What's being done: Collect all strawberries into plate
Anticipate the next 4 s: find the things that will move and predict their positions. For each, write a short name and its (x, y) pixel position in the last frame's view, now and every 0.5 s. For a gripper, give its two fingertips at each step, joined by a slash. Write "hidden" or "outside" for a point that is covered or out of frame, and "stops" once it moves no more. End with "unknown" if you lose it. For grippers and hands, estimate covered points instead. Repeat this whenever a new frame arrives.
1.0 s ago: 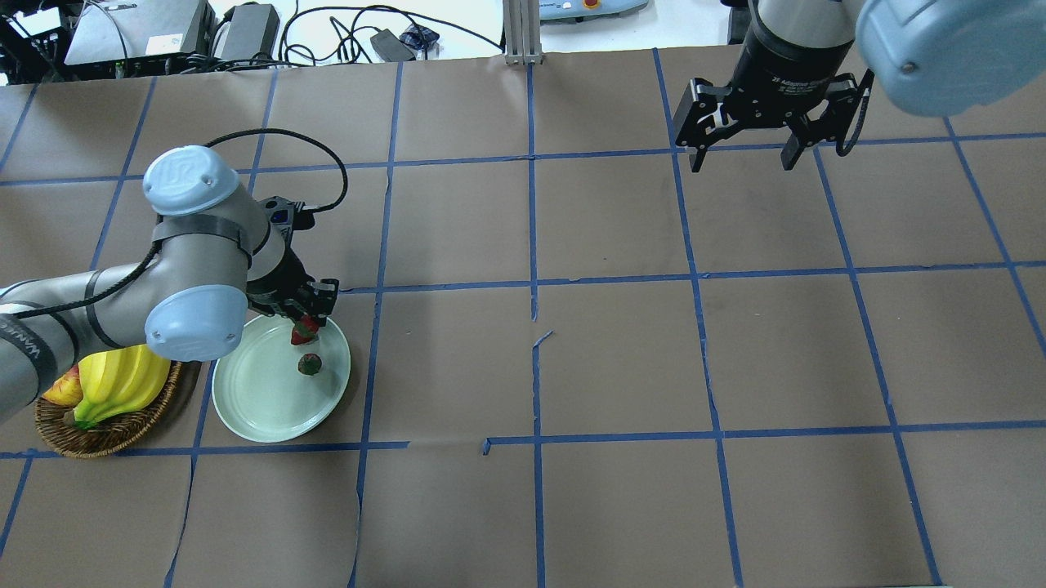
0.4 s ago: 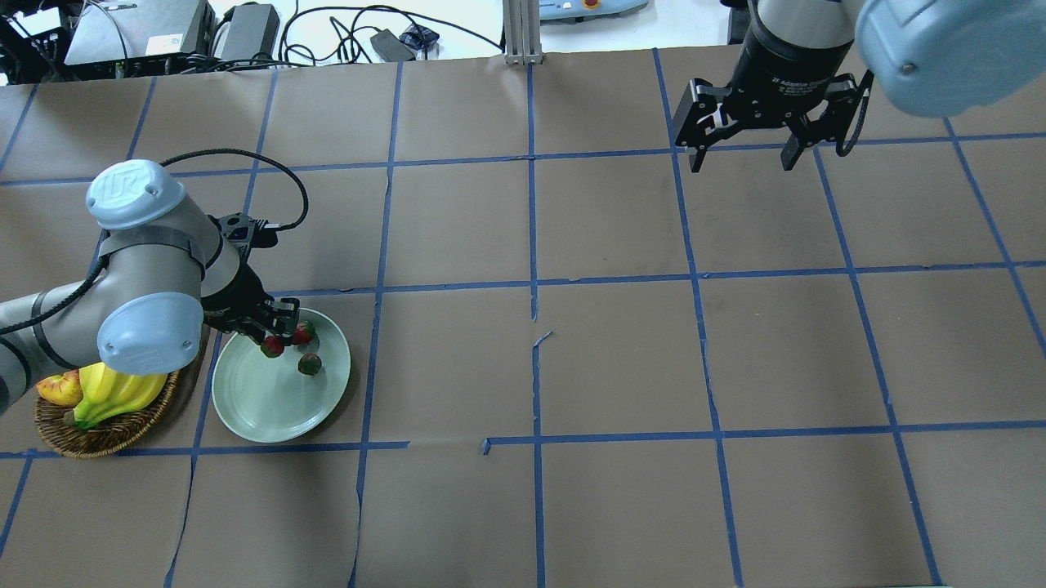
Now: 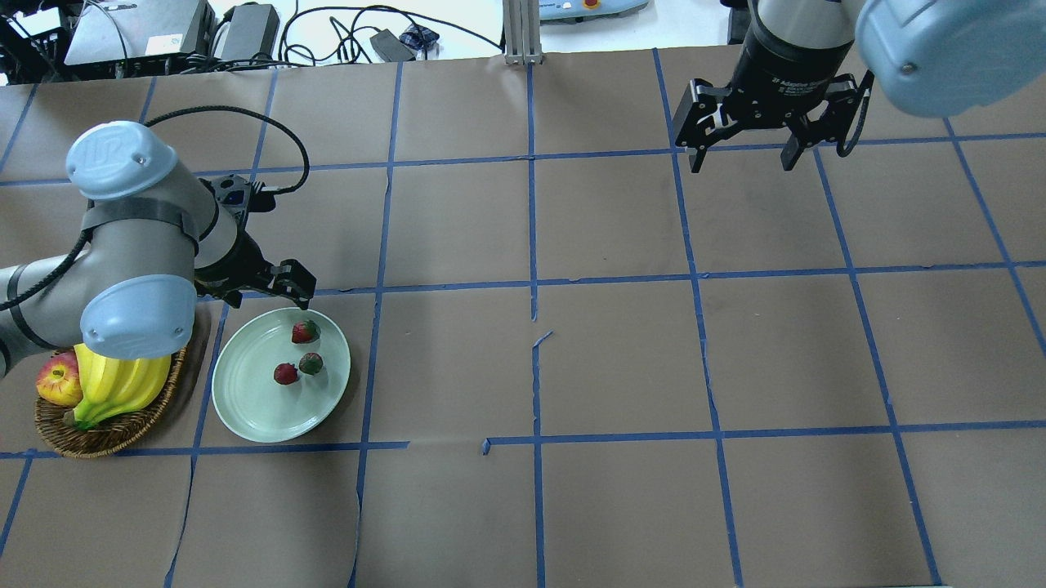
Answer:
robot's left gripper: (245, 304)/(303, 304) (251, 236)/(323, 235) (230, 183)/(309, 181) (218, 140)/(299, 138) (225, 140)/(307, 138) (228, 149)/(308, 149) (238, 154)/(317, 158) (244, 160)/(323, 164) (245, 160)/(324, 163)
robot's right gripper: (697, 165)/(782, 164) (697, 165)/(782, 164) (699, 164)/(785, 162) (700, 152)/(788, 149) (699, 128)/(788, 129) (702, 120)/(790, 122) (682, 136)/(769, 130) (676, 146)/(760, 134) (668, 148)/(752, 139)

